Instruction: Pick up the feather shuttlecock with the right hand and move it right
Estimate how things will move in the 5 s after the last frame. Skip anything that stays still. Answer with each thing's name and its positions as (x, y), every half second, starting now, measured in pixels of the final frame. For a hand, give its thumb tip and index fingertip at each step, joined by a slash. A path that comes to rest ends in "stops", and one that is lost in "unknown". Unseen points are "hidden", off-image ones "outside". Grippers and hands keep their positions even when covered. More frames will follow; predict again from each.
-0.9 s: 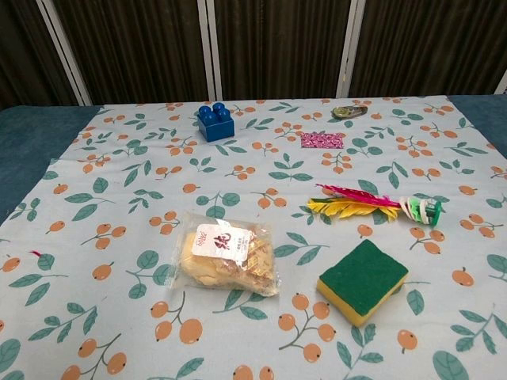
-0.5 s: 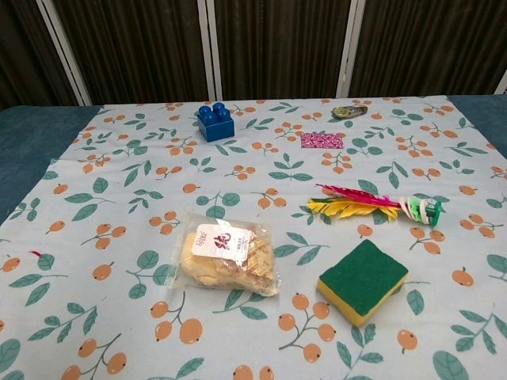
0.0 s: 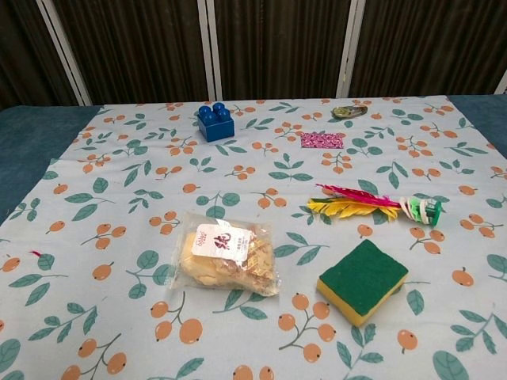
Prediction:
colorful feather shuttlecock: (375, 206) (375, 206) (375, 206) (374, 207) (374, 207) (373, 207) (370, 206) (364, 195) (353, 163) (400, 130) (430, 125)
right robot hand: outside (499, 165)/(486, 120) (401, 186)/(397, 155) (344, 206)/(345, 183) (332, 204)/(334, 184) (331, 197)/(334, 184) (329, 194)/(331, 189) (327, 179)/(330, 174) (344, 135)/(343, 127) (412, 97)/(411, 88) (461, 101)/(462, 89)

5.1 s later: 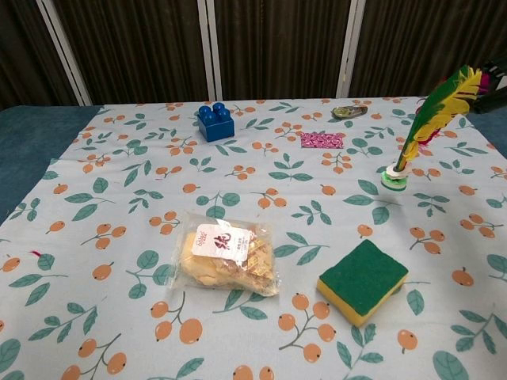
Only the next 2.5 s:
colorful feather shuttlecock: (434, 126) (451, 143) (443, 144) (454, 150) (462, 152) (470, 152)
right robot hand: (469, 104)/(471, 92) (471, 116)/(473, 106) (473, 124)/(475, 112) (477, 127)/(484, 93) (482, 120)/(495, 55) outside

